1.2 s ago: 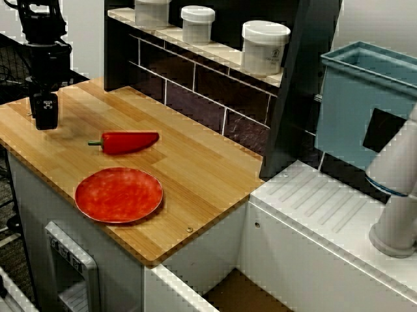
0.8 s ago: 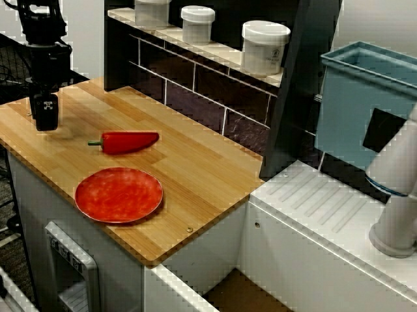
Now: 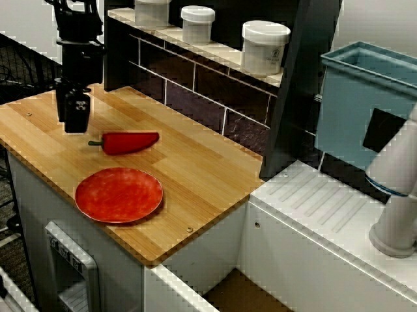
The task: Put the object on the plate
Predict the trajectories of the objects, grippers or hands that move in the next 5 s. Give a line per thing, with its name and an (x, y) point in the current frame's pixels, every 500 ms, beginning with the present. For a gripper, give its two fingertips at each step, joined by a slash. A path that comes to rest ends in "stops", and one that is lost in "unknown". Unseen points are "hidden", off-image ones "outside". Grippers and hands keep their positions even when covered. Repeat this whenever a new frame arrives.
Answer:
red chili pepper: (126, 142) (126, 142) (126, 142) (125, 142) (121, 141) (113, 145) (106, 152) (99, 159) (99, 167) (101, 175) (103, 183)
black robot gripper: (76, 131)/(66, 121) (98, 129)/(87, 116) (112, 140)/(99, 125) (120, 151)/(106, 135) (118, 155)/(107, 140) (107, 159)/(98, 144) (96, 168)/(89, 152) (85, 177)/(79, 160) (83, 180)/(78, 163) stops

